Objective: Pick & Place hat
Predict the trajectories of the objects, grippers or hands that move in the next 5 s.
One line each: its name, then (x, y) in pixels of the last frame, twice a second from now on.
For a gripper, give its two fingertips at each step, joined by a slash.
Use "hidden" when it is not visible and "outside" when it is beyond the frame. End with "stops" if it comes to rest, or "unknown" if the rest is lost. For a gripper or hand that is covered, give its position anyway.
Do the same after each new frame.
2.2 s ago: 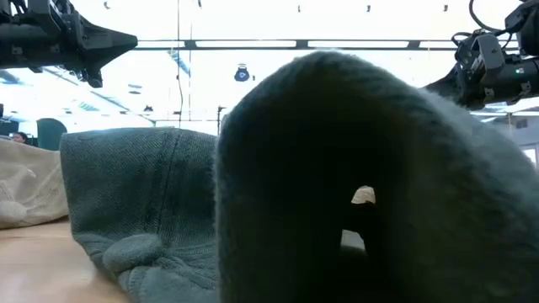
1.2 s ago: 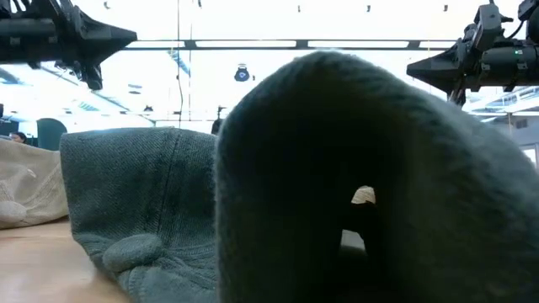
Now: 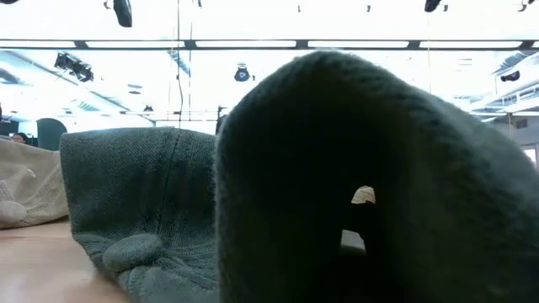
dark green baseball cap: hidden hidden hidden hidden hidden hidden hidden hidden (159, 116) (130, 75) (113, 109)
robot's left gripper: outside outside outside (200, 2)/outside (204, 73)/(209, 58) (176, 139)/(185, 131) (165, 169)/(181, 162) (167, 178)/(170, 176) (201, 86)/(202, 86) (147, 65)/(148, 65) (146, 105)/(146, 105)
robot's right gripper: outside outside outside outside/(334, 1) (337, 8)/(333, 25) (340, 17)/(336, 33) (342, 25)/(339, 41) stops

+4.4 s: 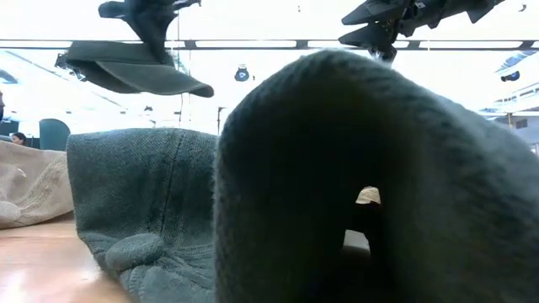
dark green baseball cap: (135, 69) (109, 98) (125, 150) hidden hidden hidden hidden hidden hidden hidden hidden
olive green baseball cap: (425, 185) (425, 185) (425, 185) (425, 185) (425, 185) (425, 185) (425, 185) (425, 185) (425, 185) (400, 97) (328, 49)
teal plastic bin: (121, 161) (121, 161) (123, 161) (125, 161) (132, 161) stops
robot's left gripper: (157, 64)/(157, 64) (139, 94)/(140, 94) (158, 133)/(159, 133) (155, 143)/(161, 143) (166, 143)/(176, 141) (207, 86)/(216, 81) (214, 73)/(223, 67) (213, 74)/(227, 64) (213, 74)/(228, 63) (245, 48)/(254, 31) (282, 42)/(290, 27)
robot's right gripper: (342, 24)/(339, 41) (341, 22)/(338, 39) (341, 21)/(338, 38) (341, 22)/(338, 39) (342, 23)/(339, 40) (348, 13)/(344, 33) (413, 121)/(422, 130) (460, 163)/(475, 167) (461, 181)/(468, 183) (394, 98)/(395, 99) (337, 66)/(337, 66)

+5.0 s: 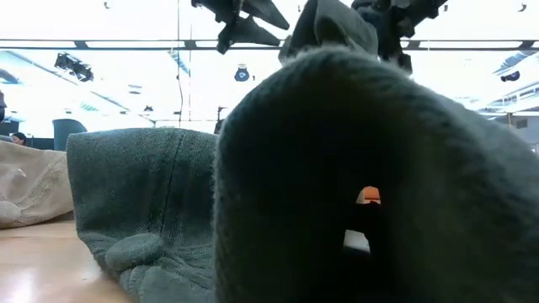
olive green baseball cap: (328, 49) (312, 54) (290, 58) (247, 69) (203, 79) (165, 88) (134, 95) (130, 112) (132, 128) stops
teal plastic bin: (134, 161) (134, 161) (134, 161) (134, 161) (134, 161) (134, 161) (134, 161) (151, 162) (168, 162) stops
robot's left gripper: (282, 42)/(290, 27) (284, 56)/(289, 45) (277, 66)/(280, 57) (265, 74)/(265, 73) (204, 47)/(204, 46) (157, 63)/(156, 64) (129, 67)/(128, 67) (126, 108)/(125, 109) (128, 103)/(125, 107) (163, 69)/(172, 59) (168, 118)/(182, 113)
robot's right gripper: (337, 66)/(337, 66) (317, 66)/(317, 67) (309, 53)/(309, 54) (310, 52)/(312, 60) (312, 52)/(316, 69) stops

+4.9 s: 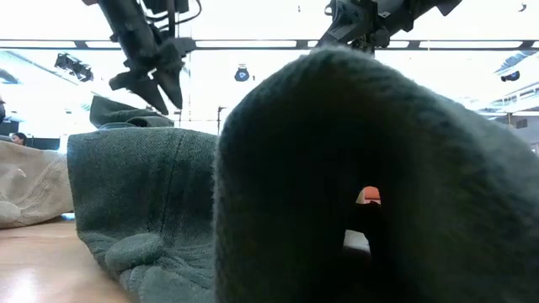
olive green baseball cap: (132, 128) (132, 128) (131, 128) (135, 128) (172, 121) (190, 114) (176, 125) (171, 146) hidden hidden hidden
teal plastic bin: (168, 162) (168, 162) (170, 162) (173, 162) (183, 162) (190, 162) (190, 162) (189, 162) (179, 162) (174, 162) (174, 162)
robot's left gripper: (168, 115)/(181, 109) (153, 122)/(169, 119) (161, 138)/(168, 136) (169, 131)/(170, 131) (205, 96)/(205, 96) (197, 91)/(197, 91) (186, 102)/(186, 102) (183, 136)/(183, 136) (162, 134)/(170, 136) (201, 75)/(208, 71) (201, 62)/(209, 56)
robot's right gripper: (312, 56)/(316, 72) (312, 56)/(316, 71) (312, 56)/(316, 71) (312, 56)/(316, 71) (312, 56)/(316, 71) (312, 56)/(316, 71) (312, 56)/(316, 72) (312, 56)/(316, 71) (313, 56)/(316, 71) (342, 13)/(336, 39) (335, 58)/(324, 95)

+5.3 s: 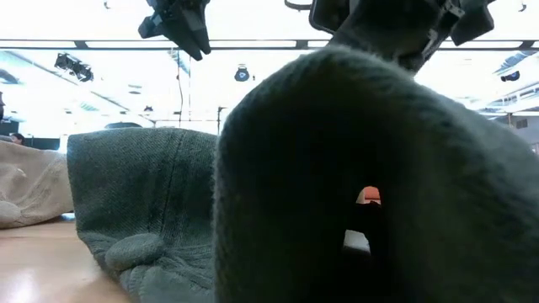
dark green baseball cap: (324, 197) (328, 189) (344, 183) (293, 130) (243, 76) (238, 79) (238, 65) (212, 65) (168, 78) (180, 109) (175, 136)
robot's left gripper: (201, 60)/(208, 54) (202, 60)/(209, 53) (202, 60)/(209, 54) (212, 48)/(219, 39) (243, 14)/outside (225, 72)/(226, 61) (230, 80)/(231, 78) (210, 82)/(210, 81) (175, 76)/(175, 76) (183, 103)/(183, 104) (182, 142)/(181, 142)
robot's right gripper: (307, 83)/(296, 124) (309, 112)/(291, 151) (309, 151)/(288, 171) (294, 127)/(293, 129) (255, 65)/(255, 65) (249, 63)/(249, 63) (242, 52)/(242, 52) (244, 49)/(247, 58) (260, 0)/(263, 20) (263, 12)/(266, 29) (263, 12)/(267, 30)

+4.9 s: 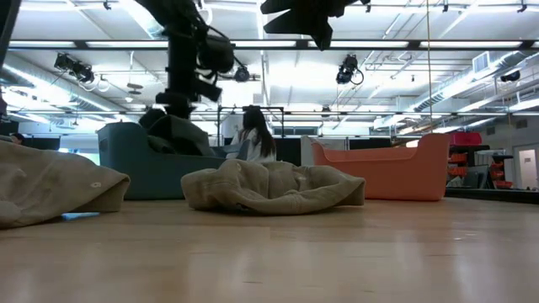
beige baseball cap: (273, 188) (273, 188) (273, 188) (273, 188) (273, 188) (273, 188) (273, 188) (273, 188) (296, 169) (333, 138) (371, 107)
robot's left gripper: (182, 136)/(182, 136) (180, 146)/(178, 148) (172, 122)/(169, 125) (186, 62)/(192, 57) (203, 21)/(209, 6) (200, 36)/(210, 22) (206, 47)/(219, 32) (208, 46)/(221, 31) (208, 46)/(220, 32) (208, 46)/(219, 32) (211, 49)/(223, 37)
robot's right gripper: (263, 12)/(267, 30) (264, 13)/(267, 30) outside/(289, 2) outside outside/(306, 16) (294, 63)/(289, 80) (292, 104)/(287, 112) (275, 145)/(277, 147) (277, 177)/(278, 173) (286, 156)/(286, 156) (348, 70)/(348, 70)

